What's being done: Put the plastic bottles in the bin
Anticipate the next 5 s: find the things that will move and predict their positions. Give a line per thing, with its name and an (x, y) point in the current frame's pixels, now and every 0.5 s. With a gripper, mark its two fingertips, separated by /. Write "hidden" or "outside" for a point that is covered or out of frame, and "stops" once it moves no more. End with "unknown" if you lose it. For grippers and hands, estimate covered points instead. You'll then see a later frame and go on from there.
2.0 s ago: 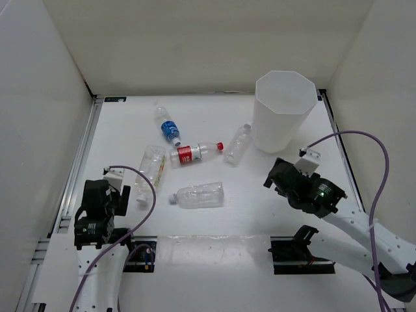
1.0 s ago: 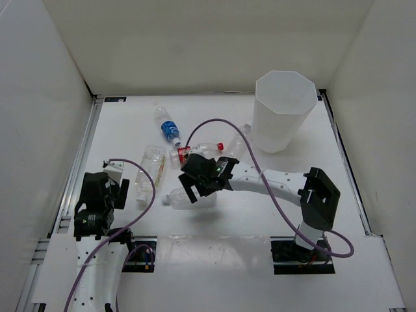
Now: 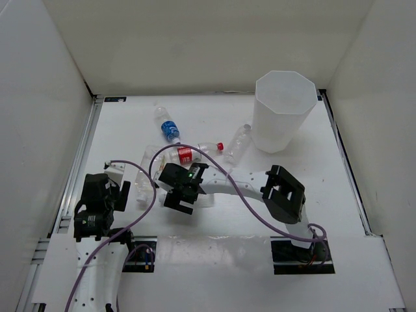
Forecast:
wide clear bottle: (188, 198) (188, 196) (207, 167) (286, 96) hidden hidden hidden hidden hidden hidden hidden
clear bottle with yellow-green label: (150, 173) (150, 173) (150, 173) (150, 174) (149, 173) (149, 169) (150, 165) (152, 160) (156, 142) (164, 132) (172, 121)
robot's left gripper: (92, 193)/(117, 197) (92, 193)/(117, 197) (96, 190)/(121, 196) (121, 160)/(141, 168) (137, 165)/(155, 174) (141, 158)/(159, 166) (142, 153)/(160, 160) (143, 156)/(159, 158) (142, 119)/(157, 124) (163, 112)/(170, 125) (166, 115)/(172, 127)
robot's right gripper: (187, 208)/(193, 187) (191, 204)/(195, 192) (190, 174)/(199, 164) (282, 70)/(297, 74) (271, 95)/(293, 99) (273, 92)/(297, 96) (272, 92)/(298, 96) (257, 101)/(284, 102) (215, 114)/(230, 111) (184, 105)/(191, 98) (175, 108)/(177, 100)

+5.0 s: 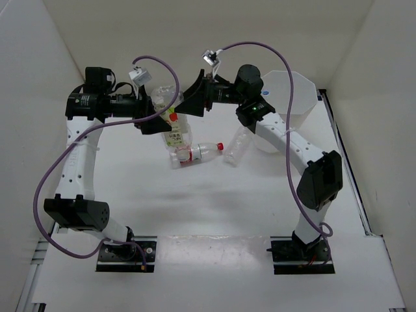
clear bottle with yellow-green label: (172, 121) (177, 118) (212, 87) (272, 69) (273, 106) stops
bottle with red label and cap: (196, 153) (196, 153) (196, 153) (196, 153) (196, 153) (196, 153) (196, 153) (196, 154) (198, 101) (247, 53) (262, 68)
robot's left gripper: (166, 115)/(172, 127) (166, 115)/(173, 127) (146, 112)/(164, 120) (138, 120)/(158, 127) (141, 126)/(160, 137) (183, 130)/(194, 148) (205, 140)/(211, 158) (206, 153)/(207, 156) (206, 85)/(215, 95) (250, 22)/(262, 31) (296, 60)/(306, 71)
robot's right gripper: (174, 109)/(176, 100) (171, 109)/(174, 102) (199, 76)/(216, 73) (287, 42)/(313, 46) (287, 78)/(312, 82) (287, 71)/(314, 76) (292, 89)/(320, 93) (297, 94)/(325, 98) (298, 103)/(325, 110) (318, 117)/(345, 130) (320, 125)/(346, 139)

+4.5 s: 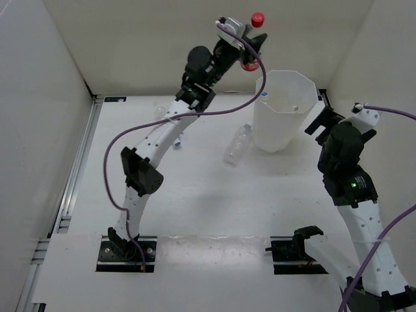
bottle with red label and cap: (252, 49) (263, 70) (275, 90) (286, 110) (287, 111) (287, 112) (287, 111) (286, 110) (286, 110) hidden hidden
slim clear bottle: (238, 144) (238, 144) (238, 144) (238, 144) (238, 144) (237, 143) (230, 139) (222, 135) (225, 120) (252, 106) (278, 91)
robot's left gripper: (254, 25)/(266, 34) (297, 61)/(307, 71) (280, 63)/(298, 80) (240, 31)/(266, 45) (123, 80)/(150, 87) (95, 134)/(119, 136) (95, 142)/(120, 143) (96, 144)/(120, 144) (95, 145)/(120, 144) stops
robot's right gripper: (319, 118)/(346, 131) (319, 126)/(346, 139) (312, 127)/(338, 139) (292, 121)/(318, 132) (242, 128)/(266, 136) (237, 143)/(255, 154) (227, 150)/(244, 159) (226, 153)/(237, 156) (209, 96)/(223, 97) (278, 75)/(292, 79) (275, 93)/(295, 98)

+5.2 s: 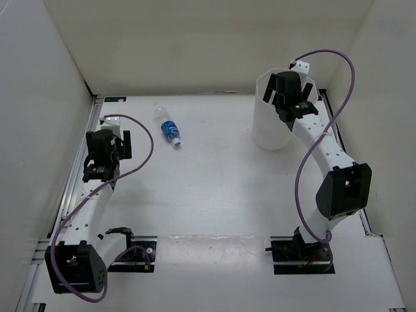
bottle with blue label: (167, 125) (167, 125) (167, 125) (167, 125) (167, 125) (167, 121) (180, 109) (193, 97) (198, 93) (210, 89) (252, 77)
robot's left gripper: (99, 147)/(123, 146) (122, 126)/(144, 130) (150, 101)/(170, 103) (153, 112)/(171, 109) (163, 125)/(173, 124) (164, 116)/(175, 117) (194, 77)/(202, 87) (210, 83)/(211, 94) (213, 84)/(213, 96) (211, 82)/(214, 97) (191, 87)/(202, 102)
robot's right gripper: (273, 94)/(295, 101) (285, 74)/(310, 82) (283, 77)/(309, 84) (281, 92)/(307, 97) (284, 90)/(310, 97) (272, 92)/(298, 96) (243, 74)/(262, 74) (217, 76)/(227, 70) (205, 77)/(212, 71) (206, 73)/(214, 70) (245, 60)/(262, 62)

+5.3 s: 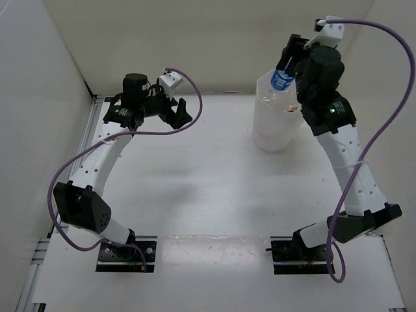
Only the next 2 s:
bottle with blue label: (287, 69) (298, 91) (294, 107) (290, 108) (287, 109)
robot's left gripper: (178, 103)/(192, 118) (153, 132)/(171, 144) (148, 129)/(167, 141) (122, 130)/(144, 137) (99, 166)/(123, 170)
robot's right gripper: (285, 49)/(306, 53) (309, 76)/(326, 84) (301, 76)/(323, 88) (331, 101)/(356, 117) (309, 160)/(328, 178)

